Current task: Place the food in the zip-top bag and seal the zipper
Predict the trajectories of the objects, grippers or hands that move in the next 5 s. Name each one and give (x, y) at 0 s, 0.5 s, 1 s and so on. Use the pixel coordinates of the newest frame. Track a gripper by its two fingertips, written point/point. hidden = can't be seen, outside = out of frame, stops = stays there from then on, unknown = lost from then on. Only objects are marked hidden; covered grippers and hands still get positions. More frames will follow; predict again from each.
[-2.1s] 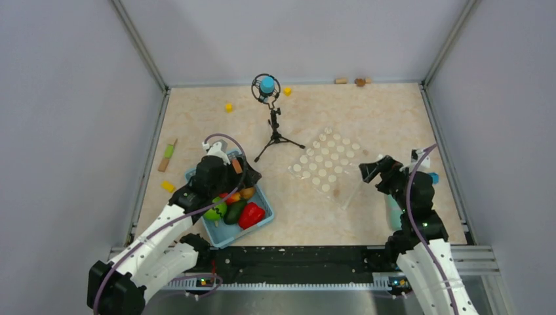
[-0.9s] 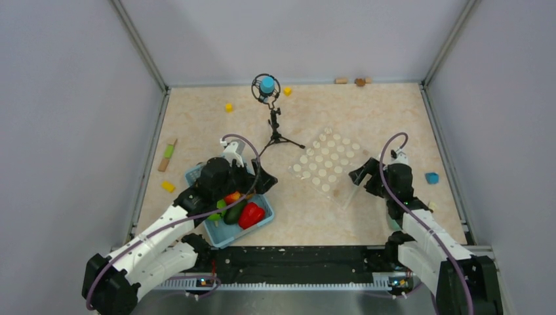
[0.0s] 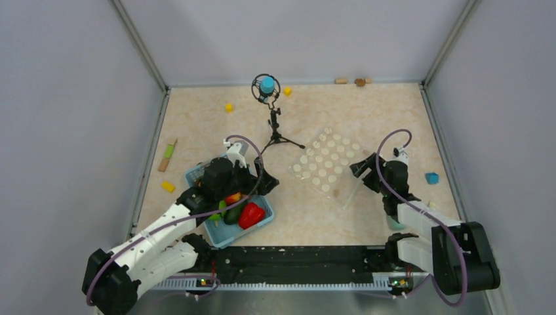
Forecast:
clear dotted zip-top bag: (330, 165) (329, 164) (334, 162) (344, 162) (333, 169) (325, 167) (321, 166) (320, 165) (322, 167) (326, 170) (340, 169)
robot's left gripper: (259, 179)/(278, 181) (260, 180)/(279, 182) (263, 182)/(282, 184) (298, 168)/(316, 178) (312, 173)/(330, 181) (310, 174)/(324, 179) (316, 177)/(316, 177) (314, 175)/(314, 175) (317, 179)/(317, 179) (320, 182)/(320, 182) (310, 176)/(328, 185)
robot's right gripper: (353, 165)/(365, 175) (360, 167)/(361, 168) (360, 152)/(360, 152) (352, 153)/(352, 153) (325, 161)/(325, 161) (319, 156)/(319, 156) (316, 160)/(316, 160) (321, 160)/(342, 164) (331, 166)/(348, 169) (339, 170)/(340, 170) (360, 159)/(360, 159)

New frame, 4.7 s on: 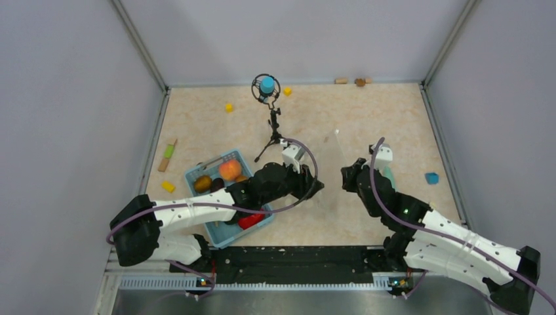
clear dotted zip-top bag: (329, 171) (348, 168) (345, 178) (337, 187) (337, 186) (337, 182) (338, 178) (341, 179) (340, 179) (338, 180) (337, 183)
robot's left gripper: (317, 181)/(324, 185) (300, 170)/(320, 178) (272, 175)/(294, 176) (282, 179)/(304, 178) (290, 179)/(313, 176) (290, 179)/(300, 177) (292, 177)/(301, 175) (301, 181)/(321, 183) (277, 177)/(300, 177) (216, 199)/(240, 187) (199, 210)/(221, 194)
robot's right gripper: (344, 168)/(344, 168) (368, 147)/(368, 147) (329, 165)/(329, 165) (322, 171)/(322, 171) (320, 173)/(320, 173) (350, 169)/(350, 169) (362, 163)/(362, 163) (352, 165)/(352, 165) (349, 165)/(349, 165) stops

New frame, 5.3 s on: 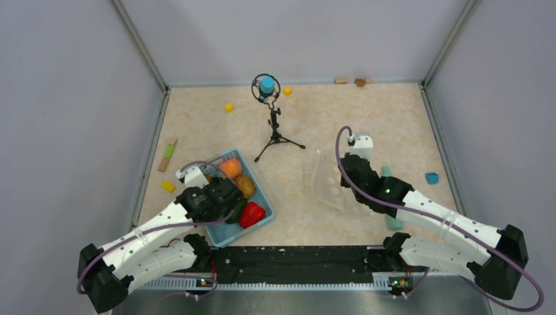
green toy watermelon: (215, 211) (221, 214) (226, 214) (230, 217) (233, 221) (232, 222) (233, 218) (258, 191) (302, 175) (321, 177) (325, 186)
red toy bell pepper: (252, 215) (257, 213) (264, 211) stops
dark green toy avocado: (236, 211) (244, 207) (250, 205) stops
robot's left gripper: (199, 210)/(221, 196) (201, 207)/(219, 198) (212, 205)/(231, 196) (216, 210)/(237, 202) (220, 215)/(244, 210) (223, 217)/(245, 214) (220, 213)/(242, 209) (245, 182)/(264, 178) (295, 167)/(312, 170) (317, 168)/(332, 174) (321, 176)/(337, 182)

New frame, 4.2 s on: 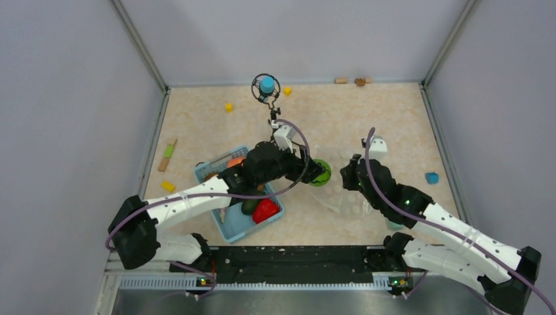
green toy watermelon: (318, 172) (323, 181) (327, 190) (342, 197) (345, 190) (346, 191) (347, 192) stops
robot's left gripper: (309, 164)/(325, 169) (320, 172)/(336, 178) (322, 176)/(339, 182) (317, 174)/(338, 182) (273, 171)/(297, 173) (226, 181)/(249, 171) (223, 194)/(242, 179) (228, 201)/(240, 184) (231, 199)/(240, 183) (232, 197)/(240, 184) (228, 191)/(236, 179)

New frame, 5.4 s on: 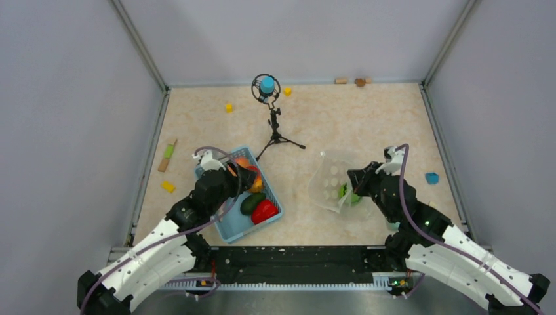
red and orange toy fruit: (253, 178) (299, 189) (323, 184) (330, 185) (334, 192) (334, 193) (332, 195) stops
robot's left gripper: (245, 177)/(256, 171) (301, 189)/(308, 198) (318, 176)/(329, 184) (323, 167)/(337, 172) (321, 169)/(341, 178) (295, 177)/(315, 185) (241, 190)/(264, 186) (220, 178)/(242, 167) (222, 169)/(245, 162) (225, 169)/(247, 163) (228, 169)/(245, 164)
robot's right gripper: (349, 170)/(349, 170) (345, 172)/(345, 172) (343, 173)/(343, 173) (343, 174)/(343, 174) stops

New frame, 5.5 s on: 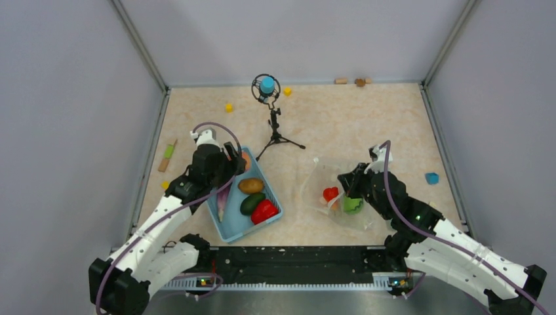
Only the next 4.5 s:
green toy watermelon: (352, 204) (352, 204) (344, 207) (340, 208) (345, 209) stops
red and orange toy fruit: (331, 197) (332, 197) (325, 199) (325, 195) (333, 191) (342, 192) stops
toy peach: (241, 162) (287, 178) (312, 178) (320, 185) (324, 196) stops
robot's left gripper: (228, 166)/(244, 160) (277, 177)/(289, 181) (302, 170)/(316, 177) (303, 172)/(319, 180) (306, 175)/(325, 187) (277, 166)/(300, 174) (234, 177)/(259, 170) (230, 184)/(252, 174) (236, 193)/(255, 179) (241, 192)/(258, 177)

